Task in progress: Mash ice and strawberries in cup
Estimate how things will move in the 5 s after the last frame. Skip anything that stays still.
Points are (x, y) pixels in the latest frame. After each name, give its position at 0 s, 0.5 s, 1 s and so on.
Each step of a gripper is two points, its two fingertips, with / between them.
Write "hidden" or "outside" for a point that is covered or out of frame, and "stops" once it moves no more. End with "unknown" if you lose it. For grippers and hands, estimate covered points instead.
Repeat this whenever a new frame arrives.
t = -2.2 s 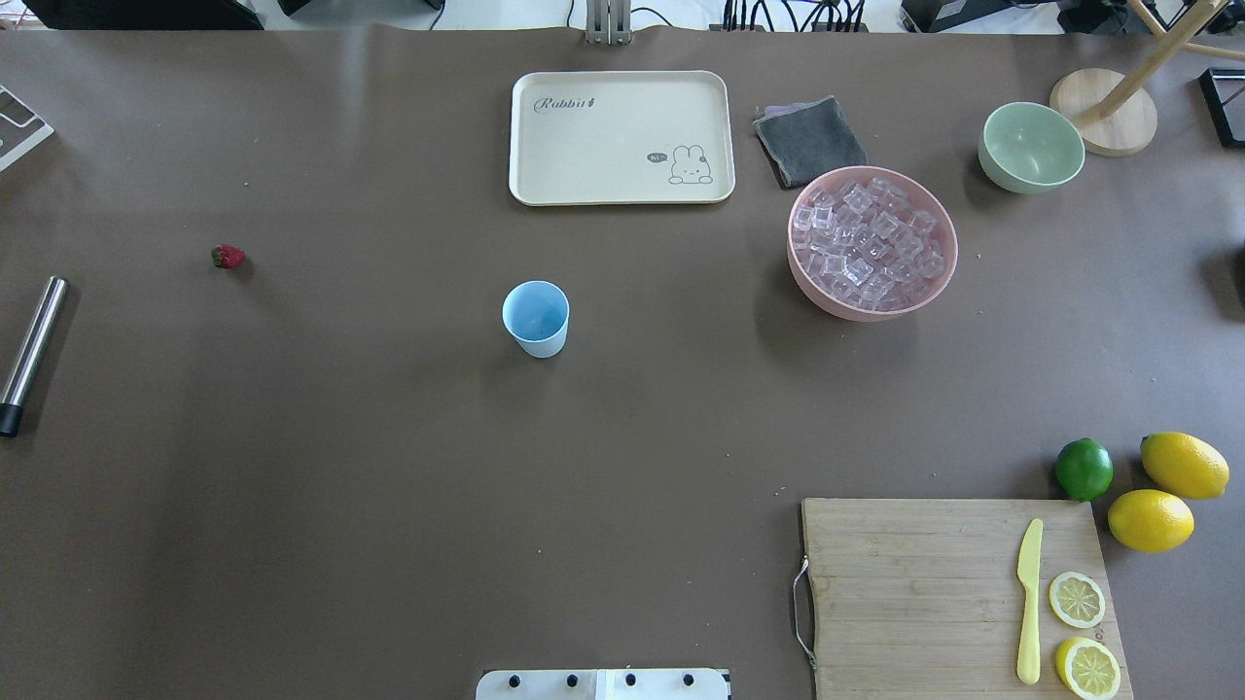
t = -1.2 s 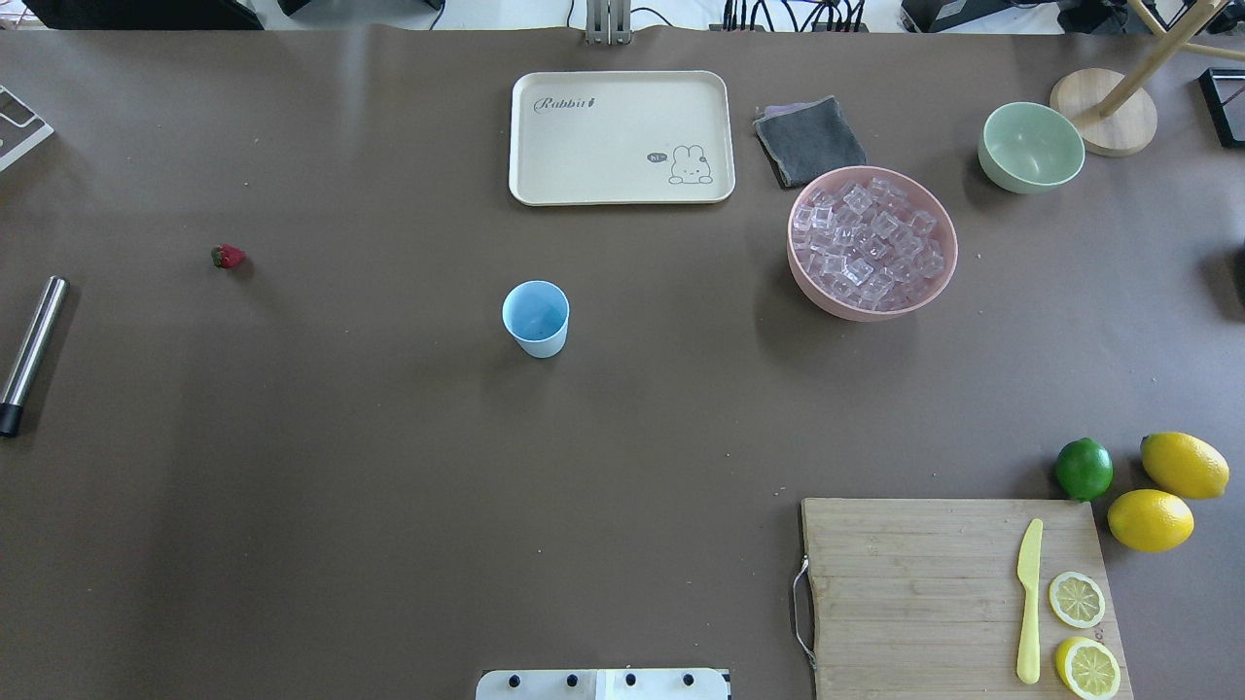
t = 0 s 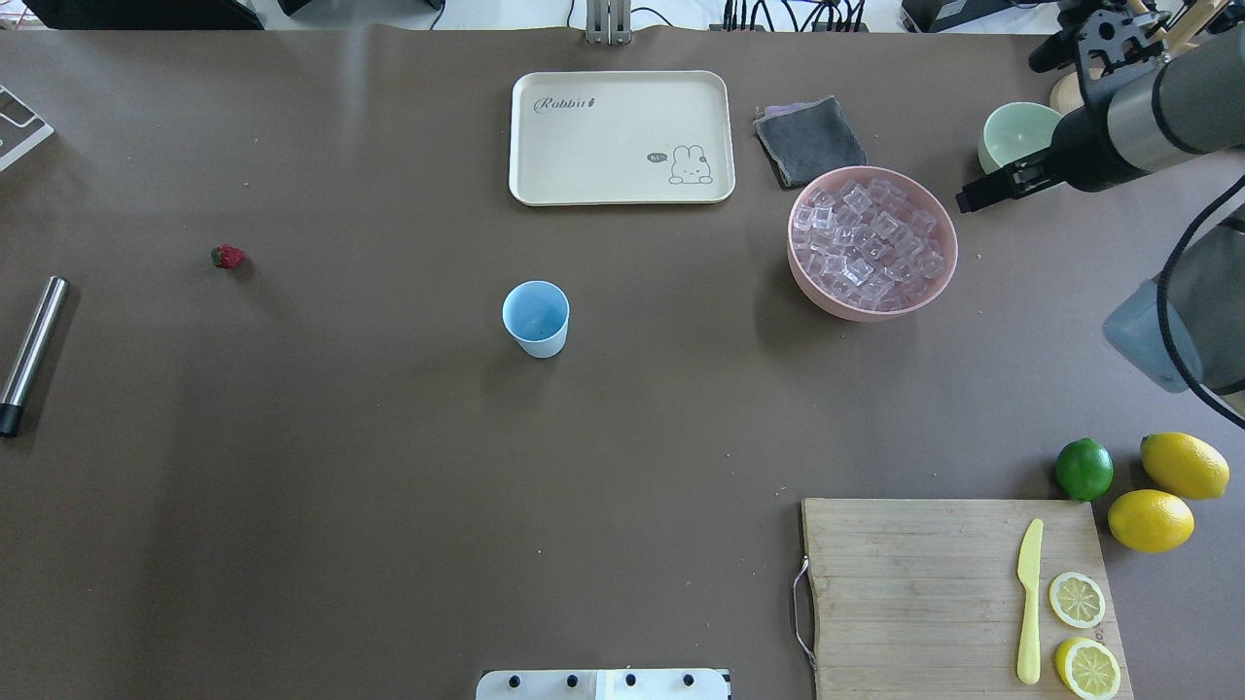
robot's right gripper: (961, 203)/(1029, 178) (874, 213)/(937, 184) (865, 207)/(918, 180) (854, 212)/(894, 182) (826, 213)/(863, 181) (799, 218)/(829, 188) (804, 223)/(832, 194) (811, 223)/(834, 199) (815, 222)/(831, 205) (821, 217)/(833, 204) (819, 191)/(833, 180)

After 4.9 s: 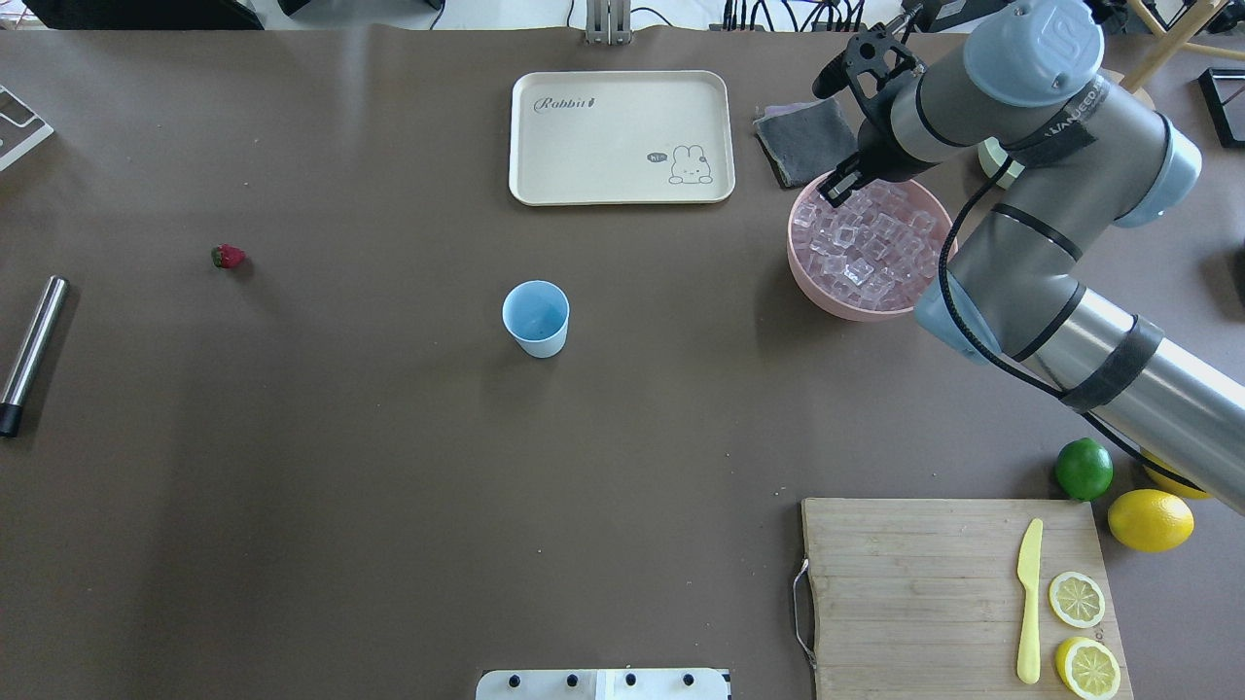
clear ice cube: (833, 196) (730, 219) (572, 278) hidden hidden hidden (537, 327) stops
robot's right gripper: (824, 193)/(837, 182) (728, 212)/(745, 204) (579, 268)/(598, 262) (528, 300)/(548, 293) (526, 297)/(545, 290) (518, 303)/(555, 290) (545, 300)/(602, 280) (689, 248)/(738, 228) (804, 205)/(851, 186) (838, 192)/(882, 175) (842, 195)/(882, 177)

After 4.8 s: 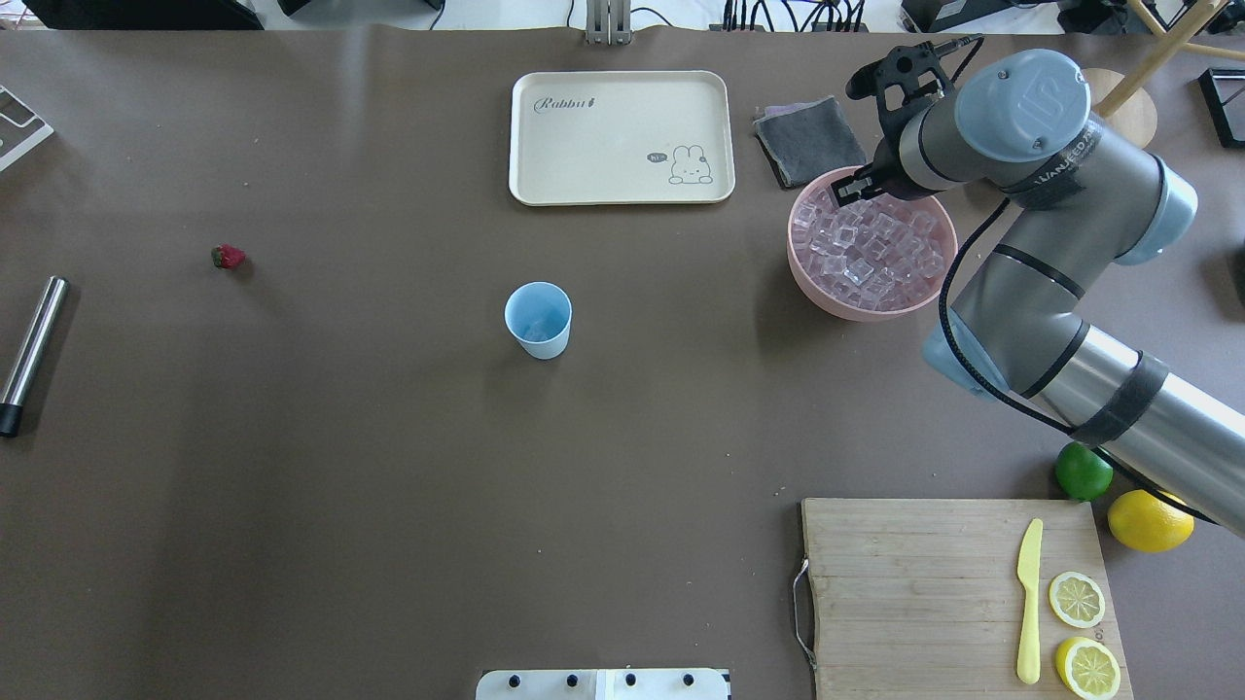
clear ice cube: (825, 237) (825, 237) (825, 237) (825, 237) (825, 237) (825, 237) (825, 237) (825, 237) (817, 218) (808, 197) (685, 210)
robot's right gripper: (842, 195)/(882, 178) (841, 198)/(879, 179) (845, 209)/(887, 194) (831, 223)/(882, 219) (821, 227)/(868, 226) (830, 231)/(863, 230) (828, 234)/(862, 234) (827, 237)/(857, 236) (836, 235)/(853, 234) (809, 200)/(827, 199) (656, 209)/(675, 208)

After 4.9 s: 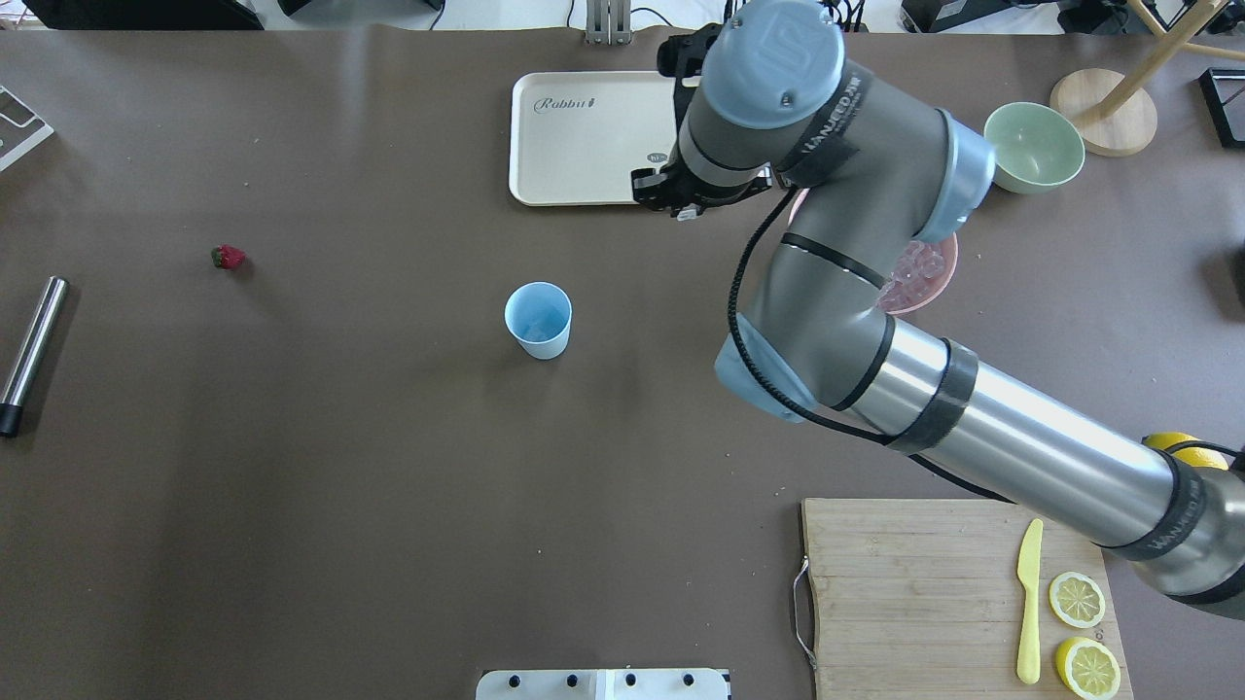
clear ice cube: (685, 210) hidden hidden hidden hidden (543, 325) stops
robot's right gripper: (682, 206)/(702, 204) (556, 249)/(577, 247) (525, 282)/(545, 280) (521, 293)/(541, 291) (512, 281)/(582, 275) (644, 245)/(721, 234) (769, 239)/(843, 227) (812, 238)/(883, 226) (833, 247)/(901, 221) (840, 249)/(903, 220) (848, 256)/(880, 241)

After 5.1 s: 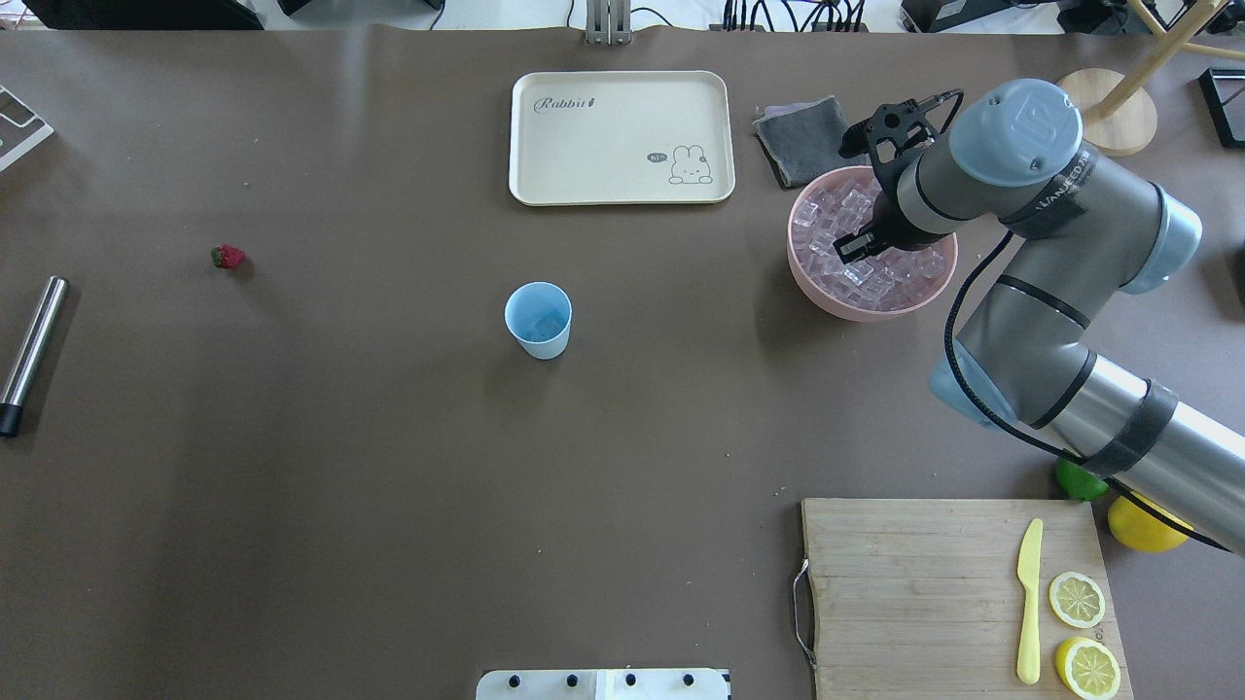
clear ice cube: (858, 270) (858, 270) (858, 270) (857, 272) (857, 271) (859, 264) (809, 233) (653, 235) (543, 292) (531, 311) (544, 318)
robot's right gripper: (849, 257)/(876, 244) (849, 265)/(870, 255) (843, 272)/(866, 261) (848, 271)/(881, 256) (852, 274)/(881, 261) (855, 268)/(871, 261) (817, 232)/(833, 226) (654, 227)/(672, 223) (541, 285)/(560, 282) (518, 309)/(558, 302) (590, 280)/(663, 268)

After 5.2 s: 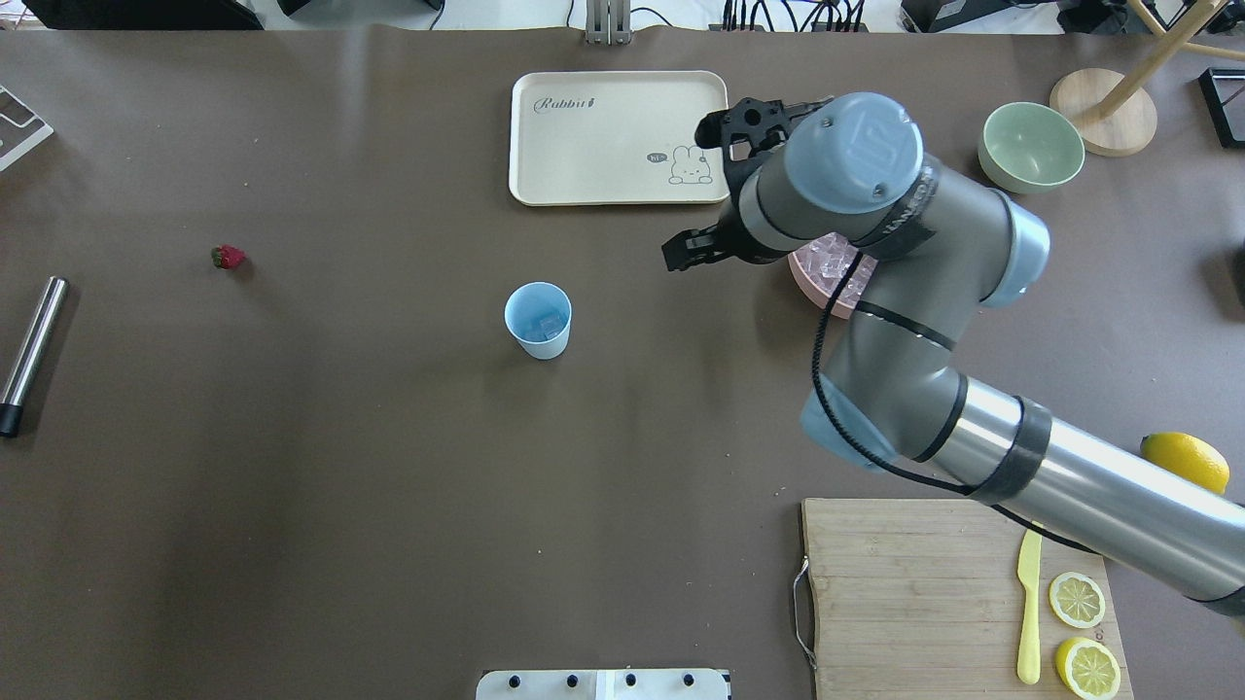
red strawberry: (228, 257) (228, 257) (228, 257) (228, 257) (228, 257) (228, 257) (228, 257) (227, 257) (244, 251) (301, 232) (357, 214)
robot's left gripper: outside outside (101, 190)/(176, 190) (148, 178)/(216, 192) (166, 190)/(232, 206) (189, 217)/(250, 237) (184, 238)/(245, 254) (206, 251)/(249, 260) (224, 249)/(247, 253) (266, 221)/(289, 224) (348, 215)/(372, 213)
robot's right gripper: (682, 259)/(753, 242) (939, 187)/(1007, 162) (1129, 141)/(1197, 113) outside outside outside outside outside outside outside outside

